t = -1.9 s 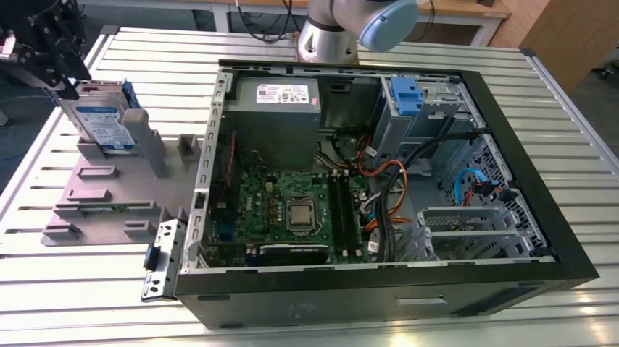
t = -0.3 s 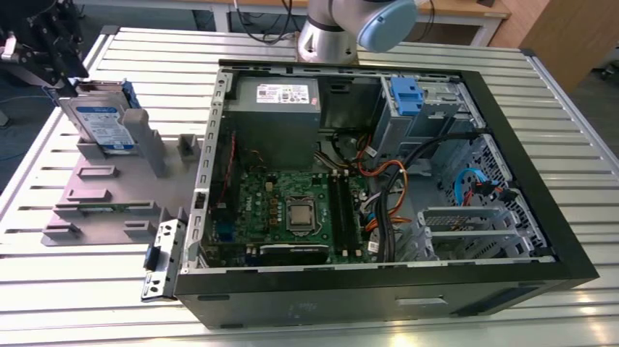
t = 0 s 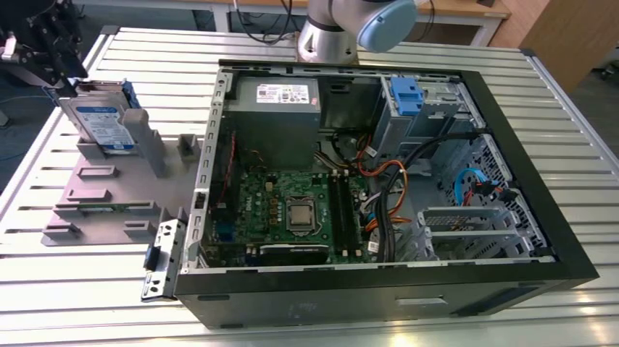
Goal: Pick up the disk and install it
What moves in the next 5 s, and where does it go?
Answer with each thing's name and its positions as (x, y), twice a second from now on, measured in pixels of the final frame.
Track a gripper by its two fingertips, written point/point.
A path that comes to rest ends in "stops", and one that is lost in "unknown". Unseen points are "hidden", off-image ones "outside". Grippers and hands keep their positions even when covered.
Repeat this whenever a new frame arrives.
gripper: (91, 95)/(82, 113) (91, 97)/(82, 115) (92, 99)/(83, 117) (93, 102)/(84, 120) (93, 103)/(84, 121) (93, 103)/(85, 121) (92, 105)/(84, 122) (92, 109)/(83, 126) (93, 112)/(84, 129) stops

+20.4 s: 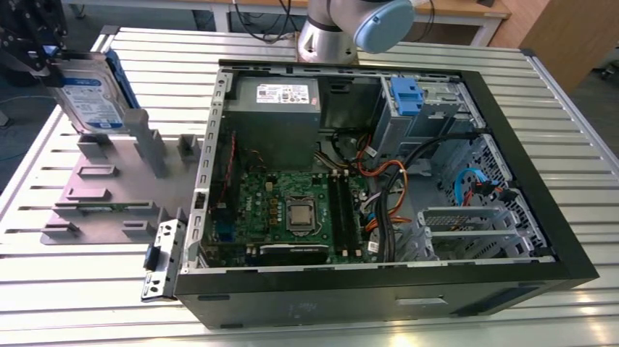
gripper: (77, 92)/(69, 104) (76, 91)/(69, 103) (76, 90)/(68, 102) (75, 90)/(68, 102) (73, 86)/(66, 98) (73, 86)/(65, 98) (73, 85)/(65, 98) (72, 84)/(64, 97) (71, 83)/(63, 95) stops

